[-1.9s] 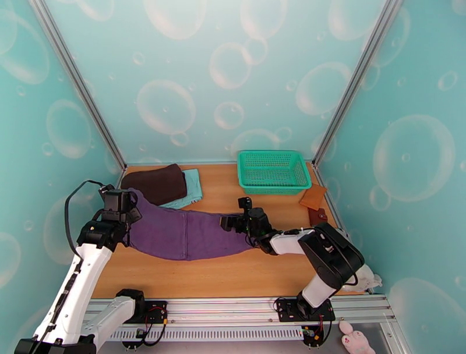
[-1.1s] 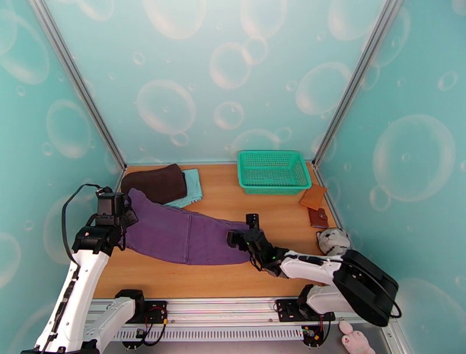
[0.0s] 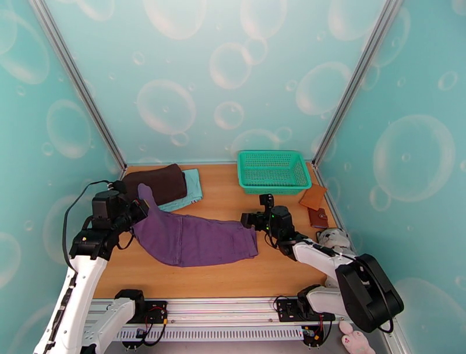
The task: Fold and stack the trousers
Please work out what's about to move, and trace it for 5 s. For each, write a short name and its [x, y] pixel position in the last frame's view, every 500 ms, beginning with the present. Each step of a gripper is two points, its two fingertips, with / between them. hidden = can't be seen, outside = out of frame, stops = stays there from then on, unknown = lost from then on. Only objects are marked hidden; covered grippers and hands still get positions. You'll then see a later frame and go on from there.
purple trousers: [187, 235] [206, 237] [211, 235] [216, 235] [218, 235] [217, 236] [217, 236] [217, 236] [217, 236] [217, 236] [216, 231]
left gripper: [147, 205]/[144, 202] [190, 209]/[187, 206] [209, 216]/[206, 212] [228, 222]/[225, 219] [242, 226]/[238, 223] [241, 220]/[230, 218] [208, 234]/[198, 234] [202, 234]/[195, 234] [197, 233]/[193, 234] [197, 234]/[194, 235] [204, 228]/[202, 226]
right gripper: [241, 219]/[245, 220] [245, 219]/[250, 221] [245, 219]/[249, 221] [244, 219]/[248, 221] [245, 219]/[251, 220] [248, 218]/[260, 218] [226, 230]/[236, 229] [228, 228]/[235, 228] [229, 225]/[234, 226] [231, 224]/[234, 225] [234, 224]/[236, 225]

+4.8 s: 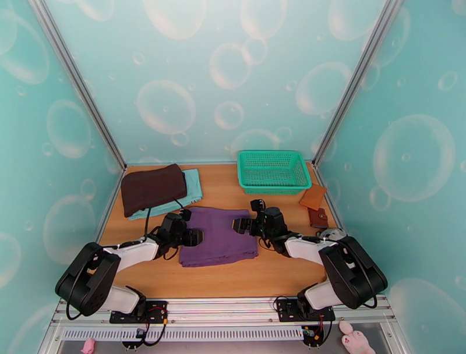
purple trousers: [217, 236] [215, 220] [214, 205] [210, 192] [199, 189] [187, 186] [177, 183] [170, 181] [170, 187] stops
left gripper: [203, 236]/[202, 235] [205, 212]/[203, 210] [207, 188]/[205, 186] [206, 169]/[203, 166] [189, 168]/[187, 165] [173, 167]/[170, 164] [159, 165]/[157, 162] [150, 165]/[148, 162] [161, 162]/[149, 166] [198, 185]/[187, 186] [203, 190]/[190, 190]
right gripper: [233, 224]/[235, 225] [235, 225]/[238, 225] [238, 225]/[240, 226] [239, 225]/[242, 226] [238, 225]/[240, 226] [237, 226]/[239, 226] [236, 227]/[238, 227] [234, 225]/[237, 226] [237, 222]/[256, 215] stops

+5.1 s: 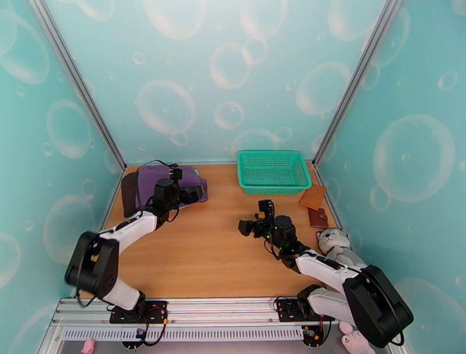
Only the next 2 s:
left gripper: [202, 190]/[189, 190] [151, 214]/[121, 219] [153, 211]/[124, 218] [152, 207]/[123, 215] [151, 204]/[122, 214]
right gripper: [240, 222]/[259, 216] [268, 217]/[293, 219] [290, 213]/[316, 220] [283, 213]/[311, 217] [280, 206]/[310, 210]

